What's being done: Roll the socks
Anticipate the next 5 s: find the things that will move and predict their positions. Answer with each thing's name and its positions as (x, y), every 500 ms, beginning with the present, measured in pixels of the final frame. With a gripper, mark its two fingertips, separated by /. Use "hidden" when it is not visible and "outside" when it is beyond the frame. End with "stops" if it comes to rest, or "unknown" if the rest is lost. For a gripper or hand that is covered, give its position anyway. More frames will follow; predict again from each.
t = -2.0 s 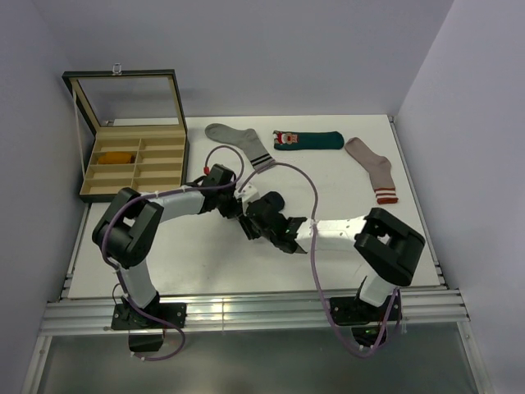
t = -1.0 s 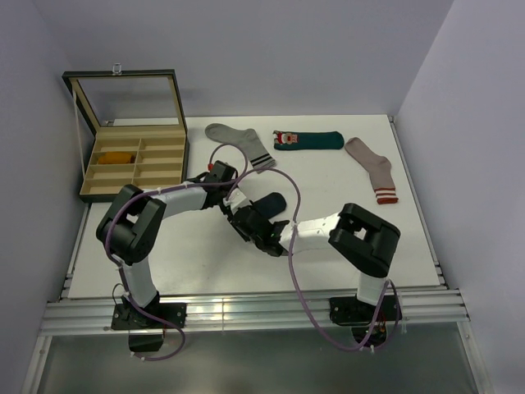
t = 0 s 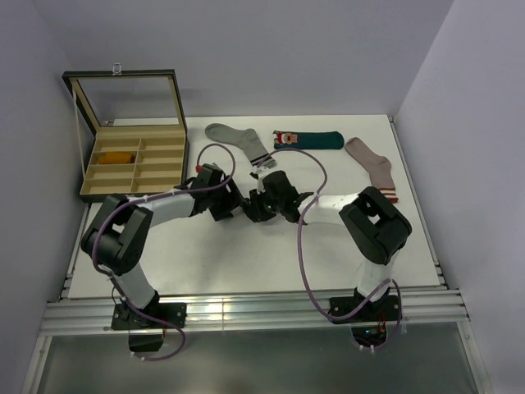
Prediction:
robot's left gripper: (232, 214)/(247, 204) (228, 215)/(241, 204) (235, 218)/(245, 208) (236, 215)/(243, 209) (245, 209)/(249, 207) (246, 209)/(250, 207) (246, 209)/(250, 207) (246, 209)/(250, 207) (246, 209)/(250, 207) (244, 209)/(251, 206) (236, 206)/(249, 199)

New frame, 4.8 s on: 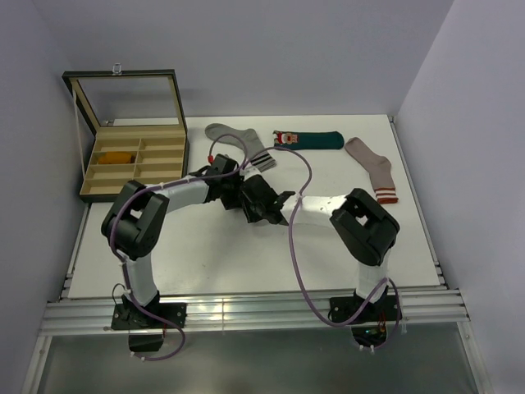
robot's left gripper: (242, 206)/(252, 201) (230, 211)/(244, 202) (229, 219)/(241, 209) (235, 217)/(244, 208) (239, 217)/(244, 212) (242, 215)/(246, 212) (242, 213)/(248, 211) (242, 213)/(247, 211) (242, 213)/(247, 211) (239, 213)/(251, 208) (227, 211)/(240, 201)
robot's right gripper: (249, 217)/(256, 214) (248, 215)/(253, 213) (248, 219)/(251, 219) (248, 223)/(250, 224) (248, 223)/(250, 224) (252, 221)/(255, 221) (246, 226)/(253, 222) (245, 226)/(254, 219) (245, 226)/(252, 221) (250, 219)/(250, 219) (250, 221)/(251, 221)

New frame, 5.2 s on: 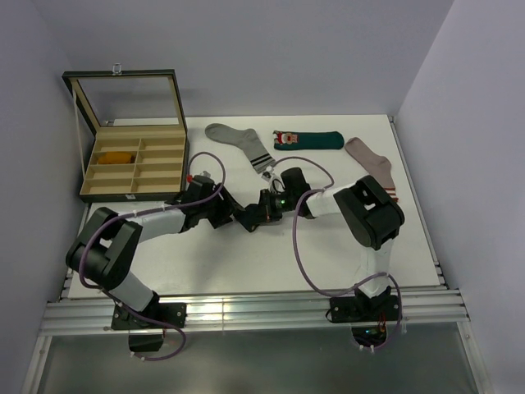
robot's left gripper: (232, 219)/(244, 209) (235, 220)/(244, 212) (241, 217)/(245, 213) (247, 214)/(251, 211) (246, 214)/(251, 211) (246, 213)/(251, 211) (247, 211)/(252, 210) (248, 207)/(253, 205) (233, 209)/(250, 201) (231, 215)/(244, 205) (234, 218)/(244, 209)
robot's right gripper: (249, 224)/(250, 224) (249, 224)/(249, 224) (250, 223)/(254, 224) (254, 220)/(264, 216) (248, 224)/(258, 218) (244, 226)/(254, 218) (246, 224)/(257, 217) (253, 216)/(258, 214) (255, 215)/(255, 215) (248, 218)/(250, 218) (248, 221)/(249, 221)

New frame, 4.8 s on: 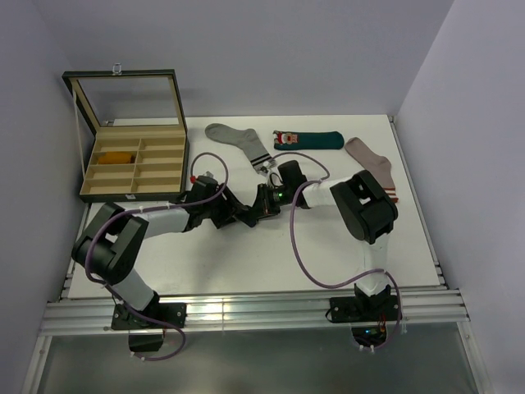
robot's left gripper: (235, 219)/(246, 209) (237, 216)/(242, 211) (242, 213)/(247, 210) (241, 212)/(247, 209) (241, 212)/(247, 209) (239, 212)/(249, 207) (224, 217)/(241, 206) (230, 217)/(242, 205) (232, 220)/(244, 208) (235, 217)/(245, 206) (240, 212)/(246, 207)
robot's right gripper: (248, 220)/(249, 220) (248, 222)/(250, 222) (257, 221)/(267, 218) (247, 227)/(259, 218) (243, 225)/(253, 216) (251, 217)/(251, 217) (249, 215)/(249, 215) (245, 218)/(246, 217) (246, 218)/(247, 218) stops

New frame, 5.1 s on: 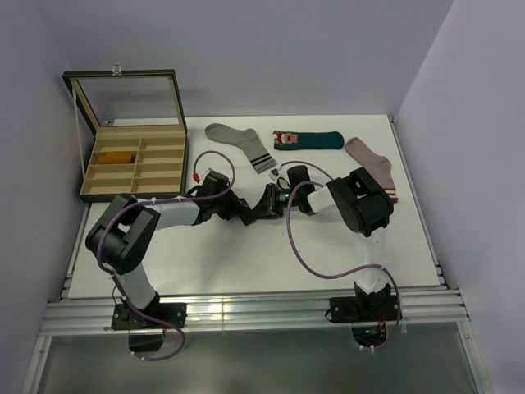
dark navy sock: (245, 213) (248, 212) (216, 189) (171, 160) (136, 157) (119, 163) (118, 170) (120, 172) (121, 172) (120, 175) (118, 176)
robot's left gripper: (241, 211)/(246, 207) (244, 210)/(249, 206) (217, 187)/(222, 182) (158, 150)/(162, 144) (130, 156)/(131, 150) (108, 164)/(110, 158) (111, 172)/(112, 166) (114, 175)/(115, 169) (114, 177)/(116, 165) (112, 180)/(116, 162) (108, 180)/(112, 162)
robot's right gripper: (250, 217)/(251, 218) (261, 216)/(270, 218) (290, 186)/(311, 186) (310, 174)/(336, 177) (307, 173)/(334, 176) (304, 174)/(331, 176) stops

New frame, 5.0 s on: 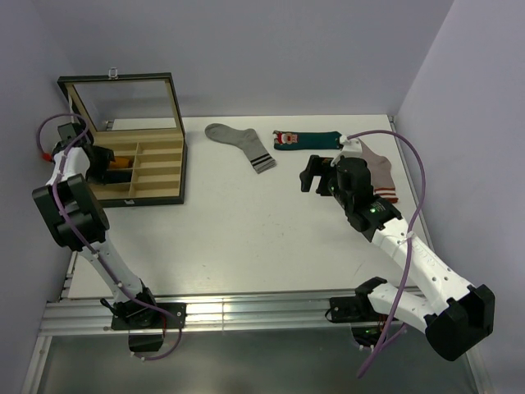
green Christmas sock: (308, 140) (308, 140) (308, 140) (308, 140) (308, 140) (308, 145) (308, 168) (305, 193) (296, 196) (287, 199) (286, 199)
robot's left gripper: (107, 180)/(112, 162) (106, 174)/(110, 158) (99, 175)/(107, 151) (122, 191)/(139, 169) (134, 195)/(153, 177) (134, 195)/(153, 177) (135, 195)/(154, 177) (138, 193)/(157, 176) (143, 195)/(160, 178) stops
robot's right gripper: (302, 174)/(329, 175) (301, 176)/(327, 177) (292, 144)/(313, 150) (281, 143)/(299, 149) (275, 131)/(291, 138) (276, 139)/(290, 148) (288, 171)/(302, 182) (266, 213)/(285, 216) (253, 222)/(272, 215) (257, 231)/(267, 224) (258, 236)/(267, 229)

